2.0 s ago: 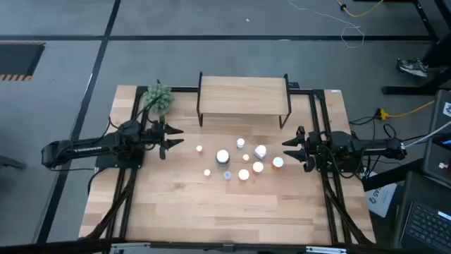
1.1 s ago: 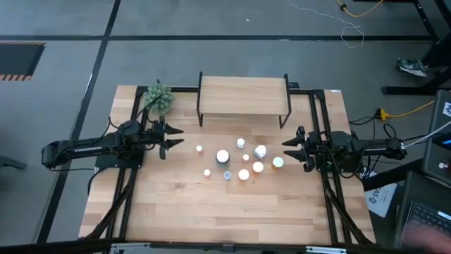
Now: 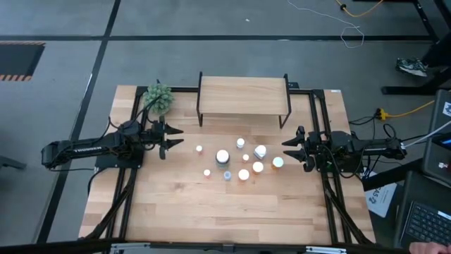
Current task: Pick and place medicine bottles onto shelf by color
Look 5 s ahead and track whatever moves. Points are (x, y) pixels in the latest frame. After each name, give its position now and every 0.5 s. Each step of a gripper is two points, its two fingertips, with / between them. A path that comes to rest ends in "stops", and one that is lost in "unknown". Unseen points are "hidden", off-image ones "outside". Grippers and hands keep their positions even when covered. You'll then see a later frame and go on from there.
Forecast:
robot's left gripper: (184, 132)/(184, 140) (184, 132)/(184, 139) (182, 125)/(184, 132) (177, 114)/(179, 122) (177, 115)/(179, 123) (182, 120)/(183, 127) stops
robot's right gripper: (283, 152)/(282, 144) (283, 152)/(282, 144) (283, 152)/(282, 144) (284, 150)/(282, 142) (293, 136)/(292, 127) (281, 150)/(282, 142) (277, 166)/(276, 158) (274, 168)/(274, 158) (278, 169)/(278, 158) stops

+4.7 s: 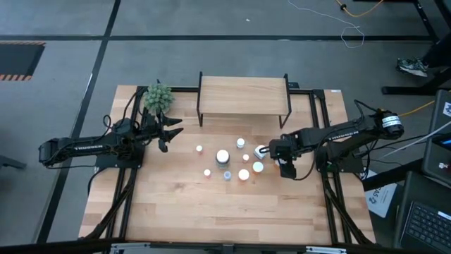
amber pill bottle with white cap: (277, 164) (277, 161) (277, 159) hidden (275, 86) (277, 87) (278, 89) stops
robot's right gripper: (280, 167)/(280, 156) (280, 166)/(281, 157) (280, 162)/(281, 153) (275, 140)/(277, 129) (276, 97)/(281, 88) (277, 93)/(283, 85) (277, 96)/(283, 87) (270, 83)/(277, 74) (262, 131)/(261, 122) (260, 148)/(264, 137) (259, 151)/(264, 141)

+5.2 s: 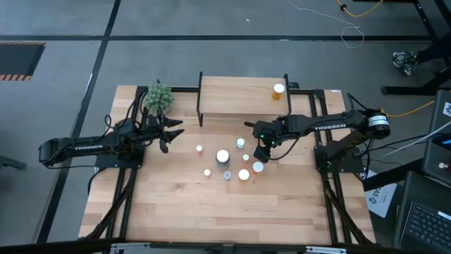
white bottle with blue label: (260, 152) (260, 152) (260, 152) (260, 151) (258, 147) hidden (266, 69) (267, 77) (268, 82) hidden hidden
robot's right gripper: (257, 150)/(263, 141) (257, 150)/(262, 141) (257, 152)/(262, 142) (258, 155)/(263, 145) (258, 151)/(261, 144) (253, 101)/(255, 92) (268, 66)/(273, 59) (267, 80)/(271, 75) (264, 80)/(271, 71) (247, 77)/(252, 68) (245, 126)/(245, 112)

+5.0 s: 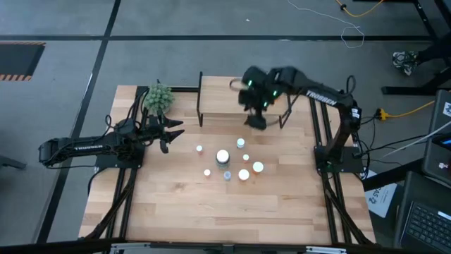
small white bottle: (240, 144) (240, 144) (240, 144) (240, 144) (239, 138) (231, 108) (245, 86) (252, 85) stops
robot's left gripper: (184, 123)/(185, 130) (184, 124)/(185, 132) (184, 125)/(186, 132) (184, 125)/(186, 132) (184, 125)/(186, 132) (189, 121)/(190, 129) (201, 130)/(202, 137) (205, 135)/(206, 143) (205, 135)/(206, 143) (198, 141)/(198, 148) (200, 142)/(200, 150)
robot's right gripper: (245, 126)/(245, 112) (244, 146)/(246, 133) (240, 147)/(243, 134) (239, 146)/(242, 136) (239, 144)/(240, 138) (231, 110)/(232, 103) (246, 89)/(247, 83) (251, 87)/(253, 81) (251, 86)/(254, 77) (253, 73)/(256, 63) (281, 85)/(284, 74)

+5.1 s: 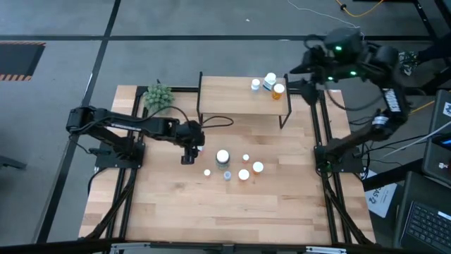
small pink bottle with white cap: (199, 150) hidden hidden hidden (214, 99) (212, 90) (211, 89) hidden (211, 89) stops
robot's left gripper: (201, 143)/(201, 151) (201, 145)/(201, 153) (202, 147)/(202, 152) (211, 134)/(211, 138) (212, 83)/(213, 87) (210, 85)/(212, 89) (209, 84)/(212, 90) (216, 77)/(219, 83) (213, 120)/(213, 128) (202, 147)/(201, 155) (195, 151)/(193, 159)
robot's right gripper: (287, 85)/(290, 74) (306, 84)/(310, 72) (307, 86)/(310, 74) (308, 88)/(311, 76) (308, 89)/(311, 77) (309, 90)/(312, 78) (309, 90)/(312, 78) (309, 90)/(312, 78) (304, 97)/(306, 85) (271, 128)/(274, 118) (266, 160)/(267, 149)

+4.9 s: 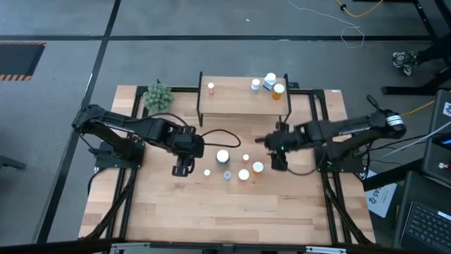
amber pill bottle with white cap: (258, 169) (258, 169) (258, 168) (257, 168) (257, 168) hidden hidden (273, 104) stops
robot's right gripper: (267, 154)/(269, 143) (260, 173)/(259, 162) (259, 174)/(257, 163) (256, 173)/(255, 160) (256, 174)/(256, 161) (256, 171)/(256, 162) (260, 130)/(263, 120) (269, 107)/(274, 99) (270, 106)/(275, 98) (268, 99)/(279, 85) (257, 128)/(257, 114)

